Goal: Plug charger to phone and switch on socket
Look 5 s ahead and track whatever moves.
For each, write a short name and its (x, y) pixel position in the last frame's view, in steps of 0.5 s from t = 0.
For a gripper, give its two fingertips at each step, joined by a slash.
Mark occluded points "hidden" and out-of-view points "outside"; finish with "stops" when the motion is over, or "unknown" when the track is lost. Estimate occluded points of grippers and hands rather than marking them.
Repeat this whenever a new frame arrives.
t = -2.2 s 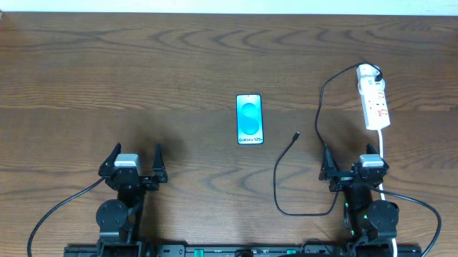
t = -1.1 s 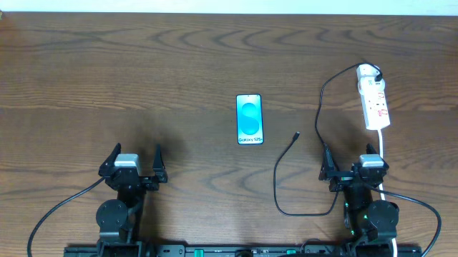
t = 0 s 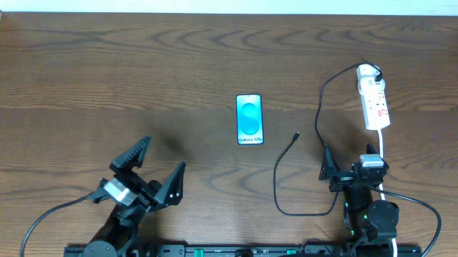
robot's left gripper: (145, 136)/(180, 160) (133, 116)/(169, 118) (165, 119)/(199, 112) (204, 96)/(239, 96) (225, 104)/(256, 102) (237, 104)/(269, 104) (236, 110)/(267, 110) (236, 112)/(266, 112) (233, 117)/(263, 117) stops

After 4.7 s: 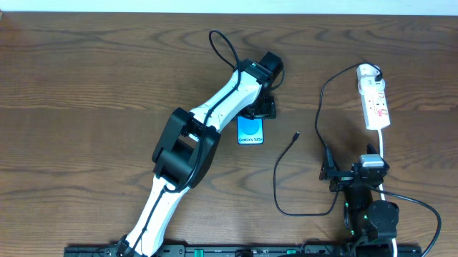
blue-screen Galaxy smartphone: (250, 119) (250, 119) (250, 119) (249, 119) (249, 120) (248, 124) (245, 122) (243, 118) (243, 118) (244, 117) (250, 103)
robot's left gripper: (235, 116)/(264, 116) (236, 118)/(265, 119) (236, 119)/(265, 119) (238, 119)/(262, 119) (236, 120)/(260, 120) (232, 121)/(255, 119) (232, 122)/(256, 120) (228, 118)/(258, 118) (231, 118)/(254, 119) (231, 120)/(254, 120) (248, 113)/(268, 100)

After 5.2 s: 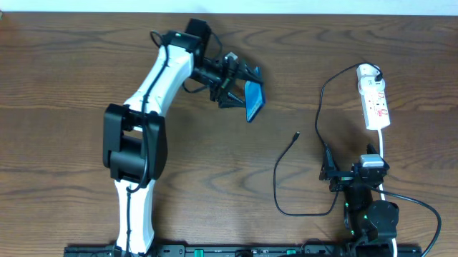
blue-screen Galaxy smartphone: (254, 95) (241, 77) (235, 73) (235, 73) (235, 73) (235, 73) (235, 73) (235, 73) hidden hidden hidden
robot's left gripper: (248, 102)/(262, 84) (234, 84)/(239, 60) stops
robot's right gripper: (327, 147)/(366, 145) (327, 147)/(366, 145) (327, 147)/(366, 145) (327, 147)/(366, 145) (327, 147)/(366, 145) (325, 143)/(362, 138) (319, 137)/(353, 126) (261, 115)/(286, 103) (220, 85)/(260, 80) (224, 77)/(247, 77) (228, 72)/(244, 72)

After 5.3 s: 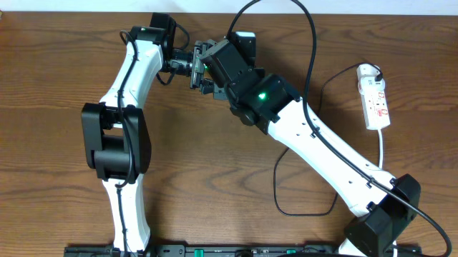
robot's left gripper: (232, 84)/(237, 57) (232, 84)/(237, 57) (232, 87)/(237, 51) (233, 82)/(237, 57) (234, 78)/(236, 62) (234, 75)/(235, 64) (234, 70)/(235, 69) (233, 74)/(233, 73) (228, 79)/(228, 78) stops
robot's right gripper: (229, 73)/(239, 73) (234, 72)/(235, 72) (242, 66)/(242, 66) (241, 66)/(242, 67) (242, 69)/(242, 70) (236, 71)/(236, 72) (236, 67)/(237, 75) (270, 40)/(295, 74) (302, 101)/(334, 115) (294, 139)/(306, 144) (290, 142)/(301, 148)

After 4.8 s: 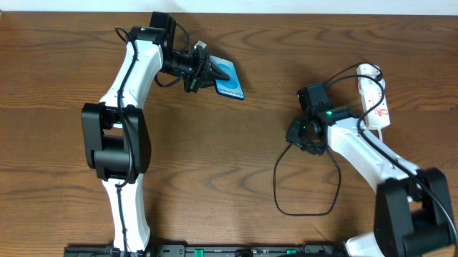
blue-screen Galaxy smartphone: (227, 78) (227, 78) (227, 78) (228, 76) (236, 65) (247, 58) (245, 46) (244, 33) stops
black charger cable: (318, 145) (318, 145) (318, 145) (318, 145) (314, 142) (306, 137) (299, 130) (292, 124) (290, 122) (288, 120) (287, 119)
robot's left gripper: (227, 80)/(228, 79) (227, 80)/(228, 79) (227, 80)/(228, 79) (227, 79)/(228, 79) (235, 68)/(235, 67) (250, 54)/(250, 53) (245, 38)/(245, 38) (244, 31)/(244, 31) stops
robot's right gripper: (292, 138)/(303, 144) (292, 139)/(300, 144) (293, 139)/(299, 143) (294, 139)/(295, 139) (278, 126)/(278, 126) (253, 112)/(253, 112) (245, 107)/(245, 107) (243, 92)/(243, 92) (244, 85)/(244, 85) stops

